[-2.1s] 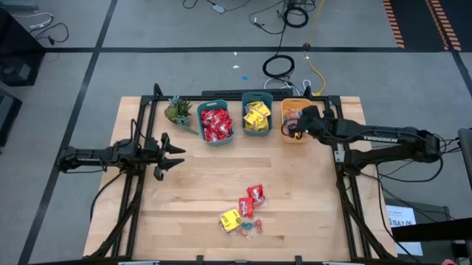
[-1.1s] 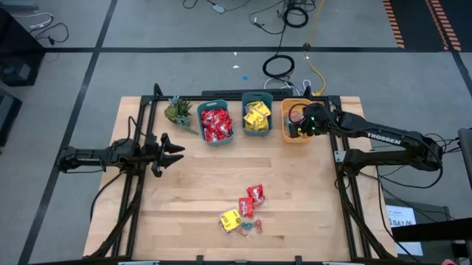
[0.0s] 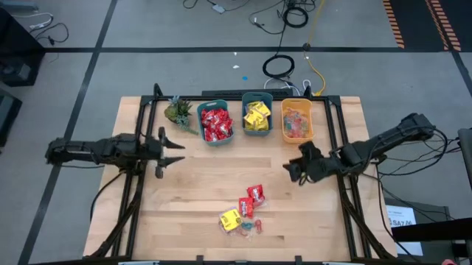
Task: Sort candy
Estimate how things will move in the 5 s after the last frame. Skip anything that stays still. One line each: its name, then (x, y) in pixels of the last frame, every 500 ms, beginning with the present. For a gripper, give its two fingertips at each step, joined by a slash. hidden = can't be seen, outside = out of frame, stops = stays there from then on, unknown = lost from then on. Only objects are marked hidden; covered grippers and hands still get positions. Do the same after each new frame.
yellow candy packet: (230, 219) (230, 219) (230, 220) (231, 215) (232, 190) (236, 160) (255, 111) (255, 107) stops
robot's left gripper: (186, 148)/(185, 157) (209, 169)/(207, 179) (228, 200)/(227, 209) (230, 212)/(229, 220) (226, 205)/(226, 206) (232, 157)/(232, 157) (250, 106)/(250, 107) (253, 97)/(254, 101) (251, 102)/(252, 106) (237, 134)/(239, 139) (227, 170)/(229, 176)
robot's right gripper: (283, 164)/(289, 161) (291, 202)/(294, 194) (289, 209)/(290, 200) (287, 210)/(289, 200) (287, 210)/(288, 200) (281, 198)/(284, 189) (274, 186)/(278, 178) (271, 176)/(276, 169) (270, 175)/(276, 169) (272, 185)/(276, 178) (272, 187)/(276, 178)

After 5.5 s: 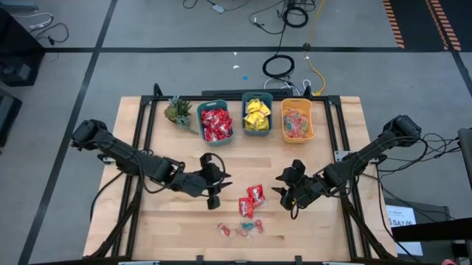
red candy packet: (246, 208) (247, 208) (248, 208) (240, 181) (230, 147) (219, 115) stops
robot's left gripper: (231, 176)/(232, 183) (236, 178)/(238, 190) (248, 198)/(249, 209) (246, 208)/(246, 209) (236, 164)/(237, 165) (217, 113)/(217, 114) (210, 101)/(213, 105) (209, 100)/(212, 104) (218, 112)/(220, 117) (228, 149)/(229, 155) (242, 170)/(242, 176)

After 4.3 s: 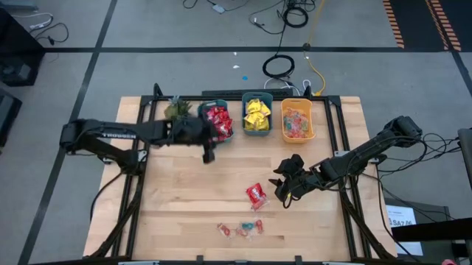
red candy packet: (256, 194) (256, 194) (256, 194) (256, 194) (258, 196) (253, 181) (235, 145) (220, 119) stops
robot's left gripper: (225, 134)/(226, 140) (238, 164)/(238, 171) (250, 175)/(250, 182) (256, 182)/(256, 189) (258, 195)/(257, 200) (254, 184)/(254, 184) (236, 135)/(236, 135) (217, 121)/(217, 122) (212, 117)/(214, 121) (216, 108)/(219, 112) (212, 115)/(214, 120)
robot's right gripper: (269, 179)/(274, 171) (270, 184)/(274, 176) (272, 189)/(275, 181) (274, 194)/(276, 185) (275, 198)/(278, 189) (275, 199)/(278, 190) (274, 194)/(277, 186) (271, 187)/(275, 179) (269, 178)/(274, 170) stops

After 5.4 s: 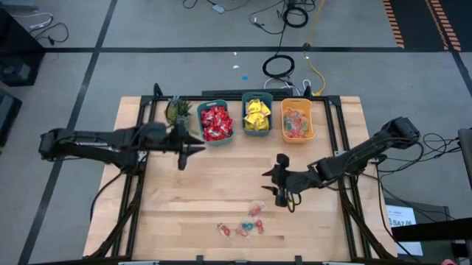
pink wrapped candy: (255, 211) (255, 211) (254, 211) (255, 206) (262, 159) (285, 124) (293, 115) (291, 114) hidden (293, 118) (293, 118)
robot's left gripper: (205, 142)/(206, 147) (201, 154)/(201, 160) (196, 158)/(196, 164) (182, 157)/(181, 163) stops
robot's right gripper: (261, 185)/(262, 175) (259, 210)/(257, 200) (256, 208)/(256, 207) (255, 205)/(255, 205) (258, 160)/(258, 160) (288, 121)/(288, 121) (297, 118)/(301, 115) (293, 119)/(303, 110) (264, 142)/(265, 129) (257, 191)/(256, 176) (260, 215)/(268, 205)

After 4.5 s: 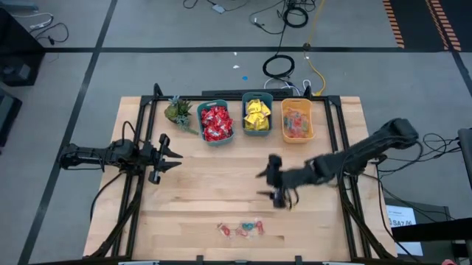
red wrapped candy: (259, 226) hidden hidden hidden hidden hidden (298, 120) hidden hidden (298, 120) (298, 120)
robot's right gripper: (257, 191)/(256, 176) (260, 215)/(268, 205) (260, 226)/(269, 218) (272, 212)/(273, 212) (284, 147)/(284, 147) (292, 116)/(292, 116) (301, 108)/(305, 106) (292, 115)/(298, 110) (268, 149)/(269, 142) (261, 184)/(261, 177) (252, 216)/(253, 209)

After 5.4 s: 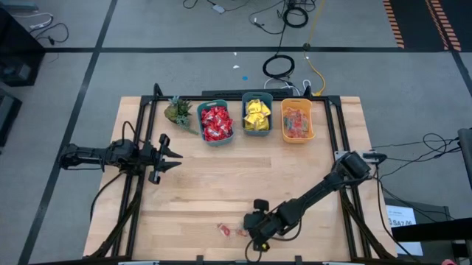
teal wrapped candy: hidden hidden (250, 173) hidden hidden hidden hidden (300, 119) stops
pale pink wrapped candy: (242, 232) hidden (246, 221) (246, 221) (246, 221) (246, 221) (246, 221) (246, 221) (246, 220) (244, 217) (249, 194)
robot's right gripper: (249, 231)/(249, 224) (250, 217)/(250, 216) (253, 175)/(253, 175) (287, 125)/(287, 125) (295, 119)/(301, 116) (294, 116)/(307, 107) (275, 139)/(280, 126) (272, 188)/(266, 173) (253, 225)/(246, 210) (243, 226)/(241, 220) (236, 195)/(236, 194)

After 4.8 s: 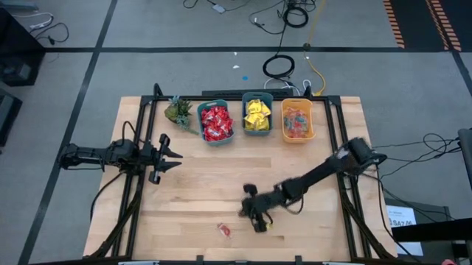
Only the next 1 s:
pale pink wrapped candy: (243, 216) (259, 162) (274, 109)
robot's right gripper: (239, 216)/(239, 215) (245, 150)/(245, 149) (273, 112)/(274, 112)

